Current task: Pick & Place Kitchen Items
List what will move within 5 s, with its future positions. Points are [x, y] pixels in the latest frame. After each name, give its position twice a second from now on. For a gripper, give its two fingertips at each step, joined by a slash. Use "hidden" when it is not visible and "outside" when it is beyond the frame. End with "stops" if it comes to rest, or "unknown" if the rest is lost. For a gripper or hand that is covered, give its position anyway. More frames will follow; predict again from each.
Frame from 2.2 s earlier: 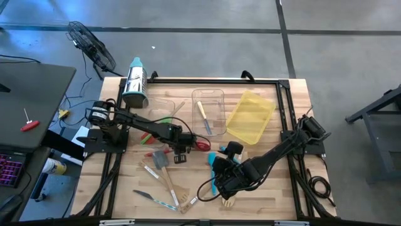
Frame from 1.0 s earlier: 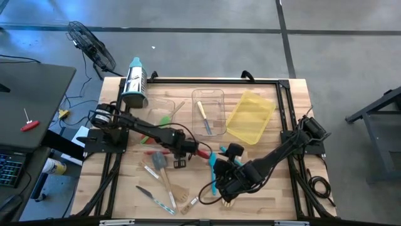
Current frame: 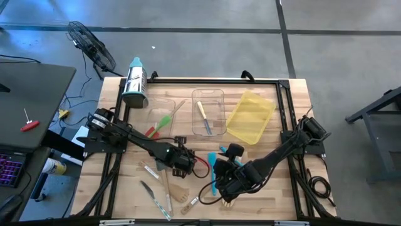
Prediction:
red slotted spoon: [179, 154] [180, 154] [183, 155] [188, 157] [198, 161] [209, 165] [211, 177] [209, 186] [211, 185] stops
robot's left gripper: [187, 153]/[187, 155] [188, 150]/[188, 152] [191, 153]/[191, 155] [195, 153]/[195, 155] [200, 154]/[200, 156] [211, 157]/[211, 159] [218, 161]/[218, 164] [218, 186]/[216, 189] [224, 174]/[223, 177] stops
robot's right gripper: [214, 165]/[219, 153] [214, 166]/[219, 154] [214, 166]/[219, 154] [214, 165]/[219, 154] [219, 172]/[224, 160] [241, 193]/[243, 177] [243, 192]/[247, 177] [237, 172]/[246, 159] [222, 172]/[228, 158] [208, 170]/[212, 156] [212, 168]/[212, 165]

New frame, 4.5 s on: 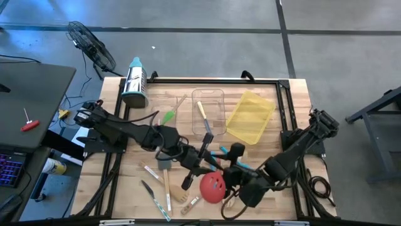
red slotted spoon: [213, 183] [213, 185] [212, 187] [217, 180] [222, 178] [241, 163] [239, 126] [242, 109] [248, 99] [254, 88] [261, 85]
robot's left gripper: [225, 173]/[224, 176] [224, 175]/[223, 178] [227, 170]/[222, 179] [226, 156]/[221, 172] [225, 146]/[222, 163] [210, 128]/[211, 143] [185, 126]/[187, 139] [177, 128]/[179, 141] [173, 137]/[175, 150] [170, 135]/[174, 147] [171, 128]/[175, 141]
robot's right gripper: [208, 170]/[212, 156] [212, 168]/[212, 165] [214, 168]/[214, 165] [226, 174]/[226, 171] [230, 173]/[231, 171] [240, 163]/[241, 161] [249, 136]/[250, 134] [250, 121]/[252, 119] [265, 92]/[266, 91] [271, 90]/[272, 88] [278, 93]/[279, 91]

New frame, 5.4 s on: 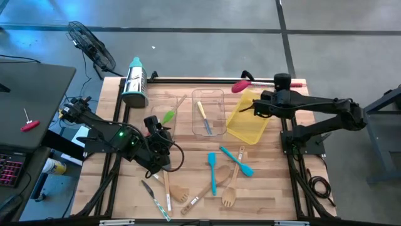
red slotted spoon: [267, 85] [260, 88] [253, 90] [251, 96] [253, 102] [261, 109] [261, 132] [259, 140] [259, 127] [260, 115] [263, 111]
robot's right gripper: [282, 82]/[282, 80] [280, 77]/[280, 75] [270, 88]/[269, 86] [271, 96]/[270, 94] [268, 105]/[268, 103] [279, 114]/[280, 112] [277, 139]/[277, 137] [276, 144]/[276, 142] [272, 131]/[273, 129] [278, 120]/[278, 118] [281, 112]/[281, 110]

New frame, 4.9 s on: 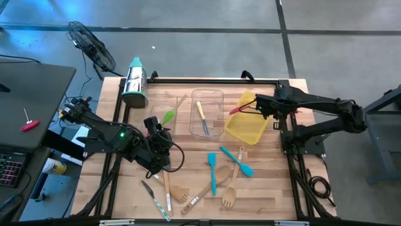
red slotted spoon: [262, 110] [266, 118] [267, 115] [262, 116] [256, 119] [254, 121] [250, 119] stops
yellow plastic tray: [249, 117] [249, 117] [249, 117] [248, 117] [245, 121] stops
robot's left gripper: [171, 130]/[174, 142] [171, 126]/[175, 138] [175, 125]/[179, 137] [178, 124]/[181, 135] [179, 125]/[182, 137] [180, 126]/[183, 138] [181, 127]/[183, 138] [181, 127]/[183, 138] [181, 127]/[183, 138] [180, 126]/[183, 138] [179, 131]/[181, 143]
robot's right gripper: [280, 111]/[280, 109] [284, 118]/[284, 116] [284, 114]/[284, 112] [279, 114]/[279, 113] [270, 115]/[270, 113] [267, 116]/[266, 115] [263, 115]/[263, 114] [262, 116]/[261, 113] [262, 116]/[261, 112] [264, 108]/[262, 105] [248, 108]/[249, 105]

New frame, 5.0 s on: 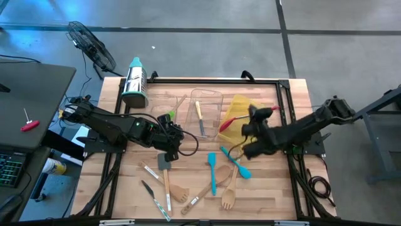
robot's left gripper: [179, 131]/[181, 143] [165, 156]/[166, 167] [157, 171]/[163, 180] [154, 186]/[162, 193] [162, 195]/[171, 201] [168, 203]/[177, 207] [164, 202]/[174, 205] stops
robot's right gripper: [248, 108]/[249, 105] [227, 147]/[228, 143] [222, 146]/[223, 142] [221, 147]/[223, 142] [221, 151]/[222, 147] [220, 159]/[221, 155] [224, 169]/[224, 164] stops

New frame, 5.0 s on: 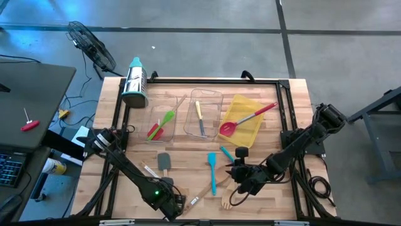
grey spatula with wooden handle: [166, 181] [172, 180] [173, 177] [176, 169] [185, 156] [196, 135] [190, 103] [179, 86] [171, 100] [164, 115] [162, 121]
robot's left gripper: [165, 201]/[173, 203] [166, 199]/[168, 200] [166, 198]/[168, 199] [172, 189]/[174, 190] [176, 168]/[178, 169] [183, 146]/[184, 148] [178, 112]/[180, 115] [157, 92]/[159, 94] [140, 112]/[141, 114] [147, 108]/[147, 111] [149, 100]/[147, 101]
robot's right gripper: [226, 171]/[226, 167] [226, 173]/[226, 168] [227, 174]/[227, 170] [232, 182]/[232, 178] [220, 170]/[220, 165] [223, 178]/[223, 173] [232, 170]/[232, 166] [235, 155]/[237, 151] [223, 145]/[225, 141] [212, 158]/[212, 154] [199, 177]/[199, 173]

